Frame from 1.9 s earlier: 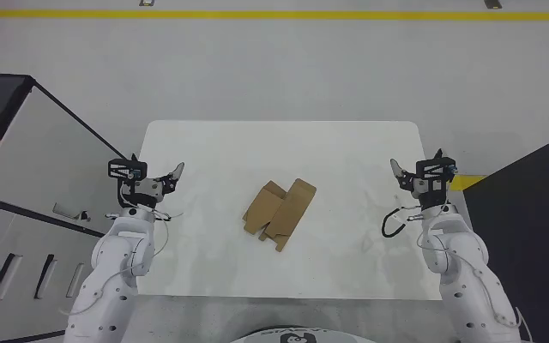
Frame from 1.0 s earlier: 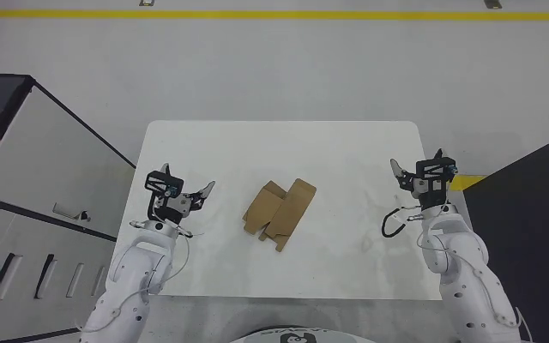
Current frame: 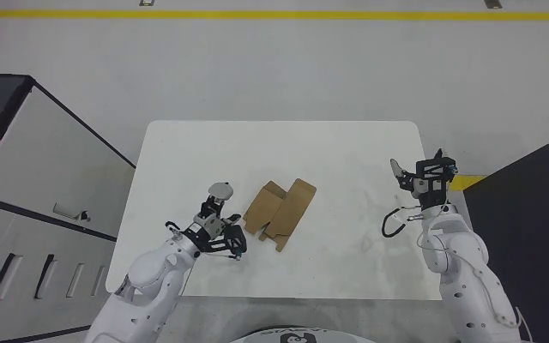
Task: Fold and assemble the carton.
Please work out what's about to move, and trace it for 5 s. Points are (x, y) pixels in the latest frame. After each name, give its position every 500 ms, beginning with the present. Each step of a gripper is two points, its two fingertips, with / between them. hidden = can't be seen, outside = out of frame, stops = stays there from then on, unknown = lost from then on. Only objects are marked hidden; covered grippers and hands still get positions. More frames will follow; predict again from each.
brown cardboard carton: (280, 212) (280, 212) (280, 212) (280, 212) (280, 211) (280, 210) (281, 212) (288, 214) (294, 219) (301, 224) (305, 227)
robot's left gripper: (224, 182)/(239, 217) (240, 199)/(244, 230) (249, 208)/(249, 239) (252, 211)/(252, 240) (254, 215)/(255, 235) (255, 219)/(255, 224) (260, 212)/(260, 212) (268, 213)/(268, 213) (274, 216)/(274, 216) (278, 223)/(278, 223) (278, 221)/(278, 221)
robot's right gripper: (386, 162)/(442, 153) (386, 162)/(442, 153) (386, 162)/(442, 153) (386, 162)/(442, 153) (386, 162)/(442, 153) (386, 162)/(442, 153) (386, 162)/(442, 153) (376, 172)/(426, 148) (376, 197)/(408, 158) (361, 208)/(369, 176) (355, 208)/(350, 190)

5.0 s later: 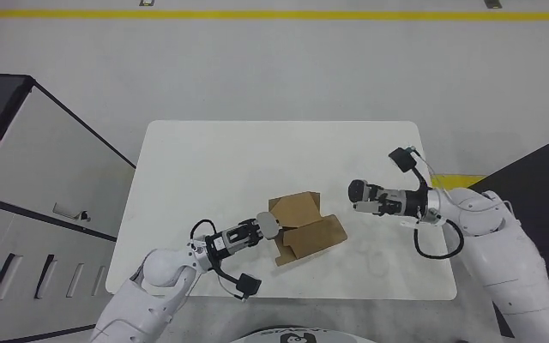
brown cardboard carton: (305, 227) (310, 228) (312, 230) (313, 231) (314, 229) (314, 230) (315, 232) (318, 232) (324, 226) (332, 213) (341, 200)
robot's left gripper: (278, 221)/(278, 221) (282, 221)/(282, 221) (284, 221)/(284, 221) (284, 222)/(285, 222) (283, 220)/(283, 221) (285, 223)/(285, 223) (286, 223)/(286, 223) (287, 225)/(287, 225) (287, 225)/(287, 225) (263, 210)/(278, 223) (255, 211)/(271, 223)
robot's right gripper: (355, 208)/(350, 190) (373, 192)/(341, 202) (362, 194)/(333, 207) (350, 200)/(328, 211) (339, 205)/(324, 215) (335, 208)/(324, 217) (327, 212)/(319, 220) (320, 217)/(316, 222) (317, 218)/(317, 218) (329, 204)/(328, 204) (347, 190)/(347, 190)

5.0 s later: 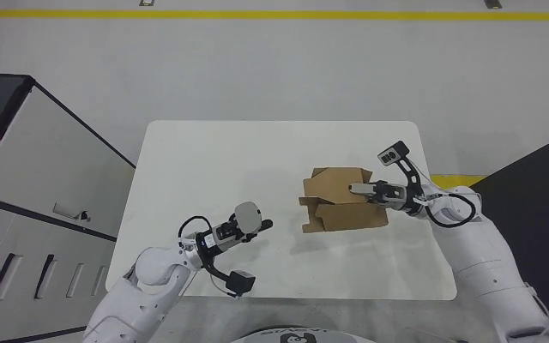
brown cardboard carton: (341, 200) (342, 184) (341, 176) (340, 173) (340, 176) (339, 178) (335, 182) (331, 186) (329, 187) (325, 190) (323, 196)
robot's left gripper: (255, 211)/(271, 223) (272, 205)/(276, 219) (289, 198)/(274, 205) (284, 188)/(274, 213) (276, 182)/(277, 230) (272, 179)/(282, 234) (268, 173)/(285, 229) (268, 167)/(288, 222) (268, 161)/(290, 215) stops
robot's right gripper: (347, 190)/(347, 190) (349, 178)/(349, 178) (347, 164)/(346, 164) (348, 161)/(347, 161) (344, 169)/(344, 169) (343, 170)/(342, 170) (338, 176)/(337, 176) (334, 179)/(333, 179) (333, 183)/(333, 183) (331, 191)/(330, 191) (329, 201)/(328, 201)

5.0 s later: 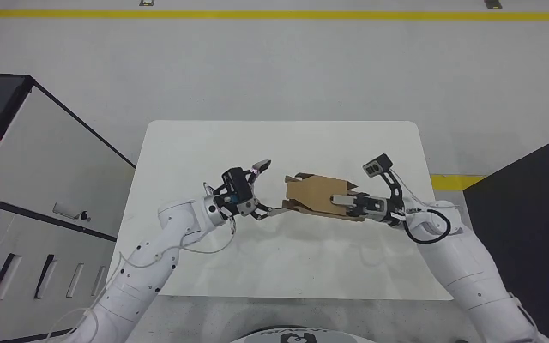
brown cardboard carton: (323, 196) (328, 190) (332, 185) stops
robot's left gripper: (267, 158)/(290, 212) (264, 160)/(287, 214) (263, 162)/(286, 217) (270, 163)/(290, 220) (285, 171)/(300, 230) (295, 179)/(305, 219) (290, 172)/(303, 222) (297, 178)/(307, 221) (292, 173)/(305, 223) (297, 179)/(308, 226) (302, 184)/(312, 231)
robot's right gripper: (329, 201)/(328, 201) (333, 193)/(333, 193) (337, 186)/(337, 186) (337, 183)/(337, 183) (333, 187)/(333, 187) (333, 184)/(333, 184) stops

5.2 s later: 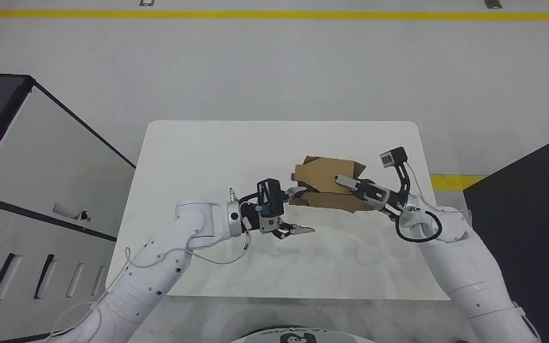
brown cardboard carton: (329, 184) (330, 184) (329, 188) (332, 189) (336, 191) (336, 190) (332, 199) (331, 204) (331, 207) stops
robot's left gripper: (305, 187)/(313, 233) (311, 195)/(318, 242) (322, 202)/(327, 251) (305, 188)/(313, 234) (302, 185)/(311, 230) (302, 185)/(311, 230) (303, 185)/(311, 230) (302, 183)/(311, 227) (298, 180)/(307, 221) (295, 177)/(305, 220) (288, 169)/(301, 212)
robot's right gripper: (334, 179)/(333, 179) (333, 178)/(333, 178) (330, 181)/(330, 181) (337, 183)/(337, 183) (340, 188)/(340, 188) (342, 188)/(341, 188) (335, 194)/(335, 194) (332, 203)/(332, 203) (330, 209)/(330, 209) (332, 207)/(332, 207) (334, 206)/(333, 206)

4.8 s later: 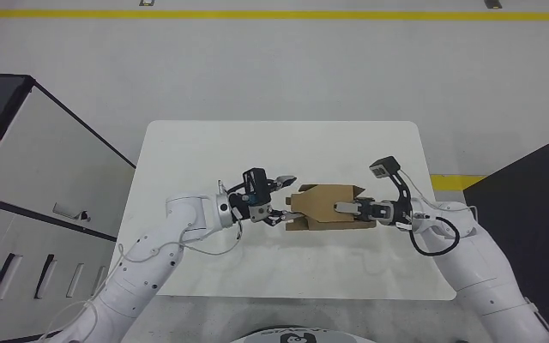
brown cardboard carton: (329, 208) (330, 209) (326, 214) (323, 219) (329, 213) (336, 204) (338, 199) (337, 200) (336, 198) (335, 196) (335, 193)
robot's left gripper: (293, 174)/(304, 217) (283, 163)/(298, 207) (280, 157)/(297, 197) (280, 157)/(297, 196) (276, 152)/(295, 194) (267, 157)/(282, 185) (282, 176)/(293, 205) (295, 182)/(305, 215) (302, 188)/(309, 221) (302, 186)/(310, 217) (306, 191)/(312, 222)
robot's right gripper: (332, 208)/(332, 208) (333, 208)/(333, 208) (330, 216)/(330, 216) (328, 223)/(328, 223) (330, 220)/(330, 220) (343, 201)/(342, 201) (342, 195)/(342, 195) (341, 199)/(341, 199) (341, 196)/(340, 196) (337, 196)/(337, 196) (338, 190)/(337, 190)

